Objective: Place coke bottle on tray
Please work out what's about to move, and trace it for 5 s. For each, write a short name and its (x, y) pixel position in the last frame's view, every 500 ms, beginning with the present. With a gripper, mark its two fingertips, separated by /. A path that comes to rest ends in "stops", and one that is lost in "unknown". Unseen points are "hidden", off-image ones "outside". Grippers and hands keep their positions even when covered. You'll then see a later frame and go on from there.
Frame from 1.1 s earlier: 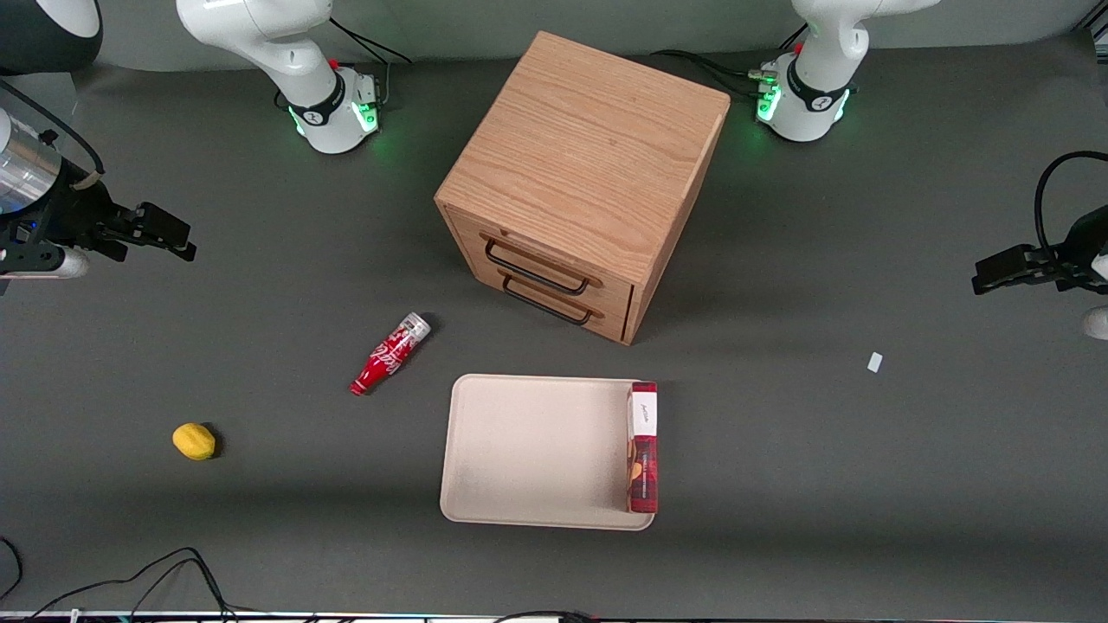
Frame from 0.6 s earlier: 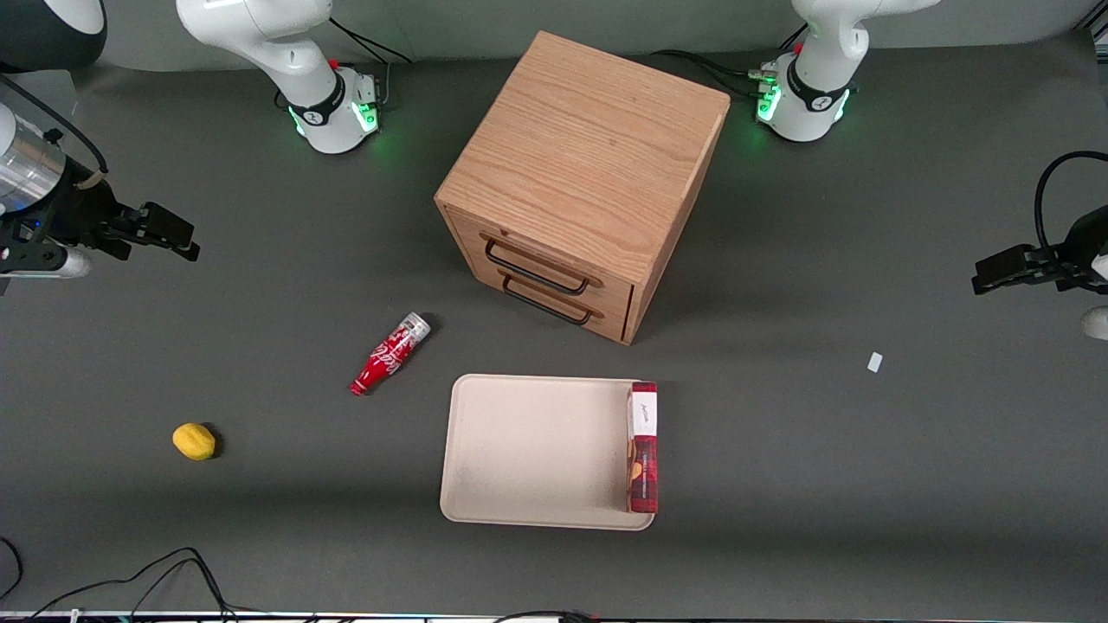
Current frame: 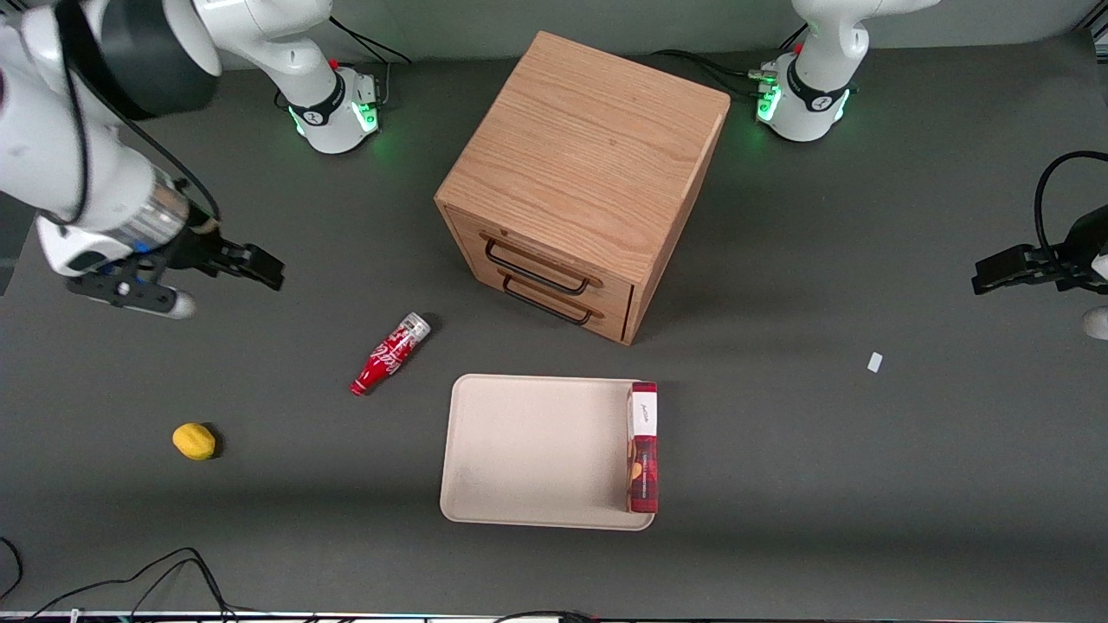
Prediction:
red coke bottle: (391, 353) (391, 353) (391, 353) (391, 353) (391, 354) (389, 357) (388, 360) (350, 356) (342, 371) (386, 413) (443, 460)
gripper: (222, 272)/(280, 285) (284, 309)/(333, 331) (327, 331)/(367, 356) (361, 341)/(396, 366) (370, 345)/(404, 369) (380, 353)/(401, 367) (378, 359)/(398, 373) (339, 357)/(366, 371) (314, 375)/(350, 382) (368, 455)/(405, 451) (433, 476)/(464, 471)

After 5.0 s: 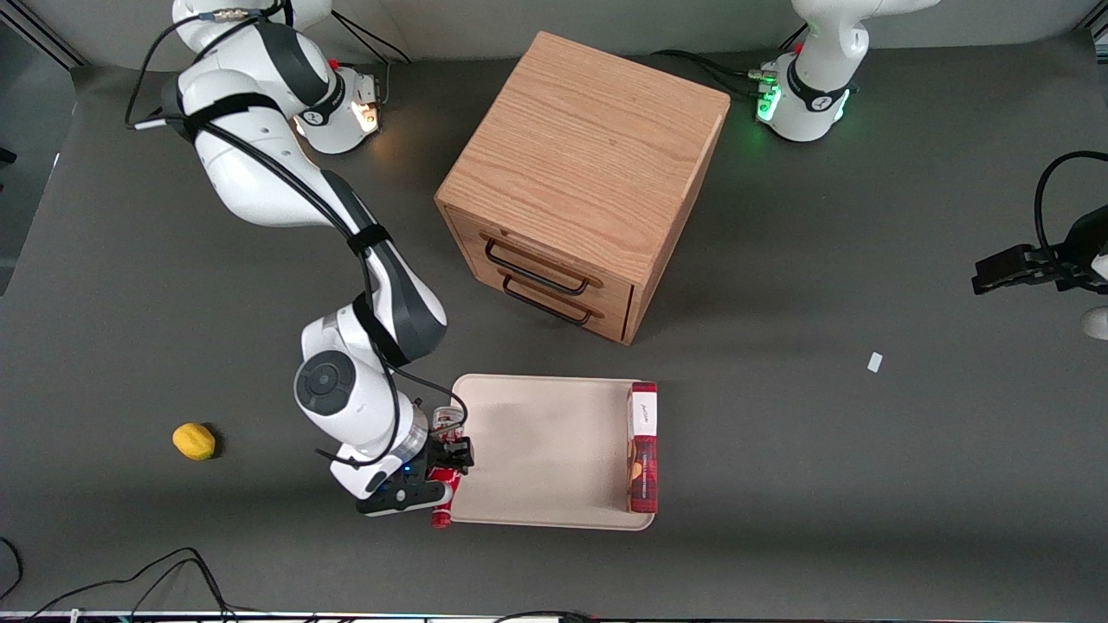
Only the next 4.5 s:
red coke bottle: (447, 464) (456, 460) (465, 456) (473, 453) stops
gripper: (435, 476)/(466, 470) (456, 465)/(483, 461) (458, 462)/(485, 458) (451, 462)/(491, 458) (450, 462)/(492, 458) (444, 471)/(490, 465) (387, 486)/(439, 482) (267, 420)/(326, 418) (195, 291)/(255, 293) (158, 242)/(218, 244)

